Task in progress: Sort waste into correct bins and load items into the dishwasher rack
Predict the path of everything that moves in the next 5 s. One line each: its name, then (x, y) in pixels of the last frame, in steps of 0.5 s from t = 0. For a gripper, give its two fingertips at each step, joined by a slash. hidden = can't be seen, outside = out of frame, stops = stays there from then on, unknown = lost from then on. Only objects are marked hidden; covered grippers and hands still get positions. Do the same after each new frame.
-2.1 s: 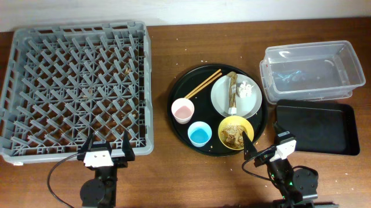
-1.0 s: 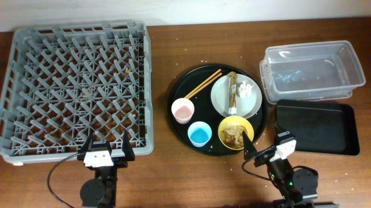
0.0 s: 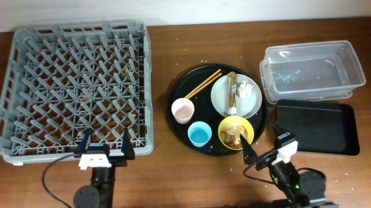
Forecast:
gold wrapper: (232, 93) (232, 93) (230, 93) (288, 66) (289, 66) (291, 66) (292, 66) (292, 66) hidden hidden hidden
crumpled white napkin: (245, 90) (245, 90) hidden (245, 90) hidden hidden hidden (287, 77) hidden hidden hidden
blue cup: (199, 134) (199, 134) (199, 134) (199, 134) (199, 134) (199, 134) (199, 134) (199, 134) (195, 98) (185, 94) (160, 102)
robot's left gripper: (92, 128)/(125, 128) (104, 89)/(138, 94) (115, 96)/(146, 100) (115, 96)/(146, 100) (115, 96)/(146, 100) (115, 95)/(146, 100) (102, 99)/(136, 99) (110, 118)/(142, 117) (132, 98)/(158, 101) (173, 97)/(174, 115) (136, 98)/(148, 96)
robot's right gripper: (241, 135)/(268, 122) (232, 88)/(256, 84) (228, 99)/(228, 99) (291, 53)/(300, 63) (237, 85)/(252, 85) (287, 46)/(297, 52) (213, 113)/(229, 111) (210, 125)/(221, 122) (219, 105)/(220, 105) (187, 89)/(187, 88) (219, 78)/(229, 76)

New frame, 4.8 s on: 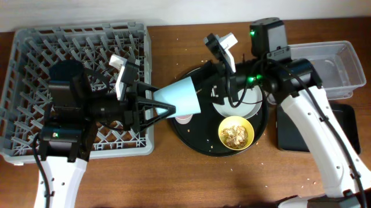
blue cup: (178, 98) (133, 108) (88, 118) (67, 120) hidden (67, 120) stops
pink cup: (183, 110) (183, 110) (183, 110) (183, 110) (183, 94) (146, 91) (106, 108) (101, 119) (103, 121) stops
yellow bowl: (236, 133) (236, 133) (236, 133) (236, 133) (236, 133) (236, 133) (236, 133) (236, 133) (238, 129) (297, 115) (301, 116)
food scraps: (234, 136) (234, 136) (234, 136) (234, 136) (234, 136) (234, 136) (234, 136) (234, 136) (238, 133) (299, 135) (297, 136)
robot's left gripper: (172, 96)/(174, 108) (70, 121)/(90, 112) (60, 129)/(79, 110) (107, 100)/(130, 94) (165, 81)/(171, 88) (165, 89)/(174, 92) (81, 121)/(99, 112) (96, 94)/(124, 88) (122, 84)/(149, 89) stops
robot's right gripper: (190, 92)/(188, 81) (222, 89)/(236, 87) (221, 90)/(236, 88) (189, 103)/(199, 100) (194, 81)/(194, 81) (207, 74)/(214, 69) (220, 90)/(232, 89) (226, 101)/(240, 101) (221, 132)/(221, 132) (293, 110)/(293, 110) (302, 109)/(302, 109)

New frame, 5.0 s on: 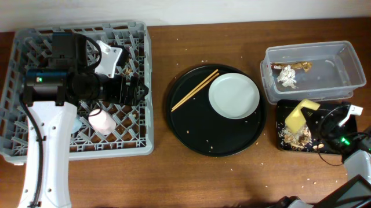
yellow bowl: (301, 116) (283, 100) (243, 114) (203, 128) (204, 128) (204, 128) (204, 128) (208, 128) stops
wooden chopstick: (195, 89) (195, 89) (195, 89) (195, 89) (194, 89) (194, 89) (193, 89) (158, 84) (138, 81) stops
wooden chopstick: (195, 92) (195, 92) (195, 92) (195, 92) (194, 92) (194, 92) (195, 94) (196, 96) (196, 96) (197, 97) (161, 86)
robot's left gripper: (121, 86)/(148, 90) (121, 87)/(148, 92) (122, 85)/(149, 90) (187, 78)/(198, 85) (191, 86)/(200, 92) (191, 85)/(196, 88) (193, 85)/(198, 89) (188, 78)/(188, 78) (142, 77)/(151, 76) (192, 97)/(200, 103) (184, 89)/(184, 89)
robot's right gripper: (302, 109)/(302, 109) (284, 97)/(284, 97) (194, 138)/(202, 133) (254, 106)/(268, 110) stops

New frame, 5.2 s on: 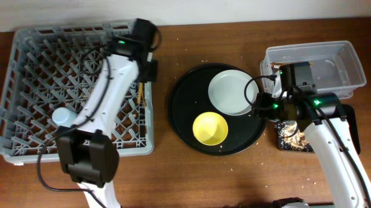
yellow bowl: (210, 128) (206, 124) (160, 94) (67, 75) (75, 80) (83, 84) (89, 88) stops
pale grey plate: (233, 92) (233, 92) (233, 92) (228, 91) (188, 81) (148, 71) (117, 63) (136, 70) (136, 74) stops
robot's left gripper: (145, 77)/(146, 77) (191, 101)/(199, 104) (127, 77)/(127, 77) (58, 76)/(58, 76) (100, 85)/(118, 88) (210, 93)/(210, 93) (79, 56)/(79, 56) (88, 68)/(119, 68) (71, 101)/(113, 98) stops
robot's right gripper: (253, 107)/(269, 111) (253, 107)/(269, 111) (253, 107)/(269, 111) (253, 107)/(269, 111) (253, 107)/(269, 111) (252, 106)/(269, 110) (252, 105)/(269, 110) (250, 102)/(270, 107) (244, 100)/(272, 103) (245, 116)/(275, 102) (237, 136)/(264, 121)

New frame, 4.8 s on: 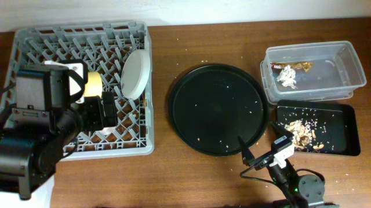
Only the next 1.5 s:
robot's left gripper: (72, 104)/(114, 100) (72, 104)/(114, 100) (76, 103)/(115, 103) (87, 134)/(119, 131)

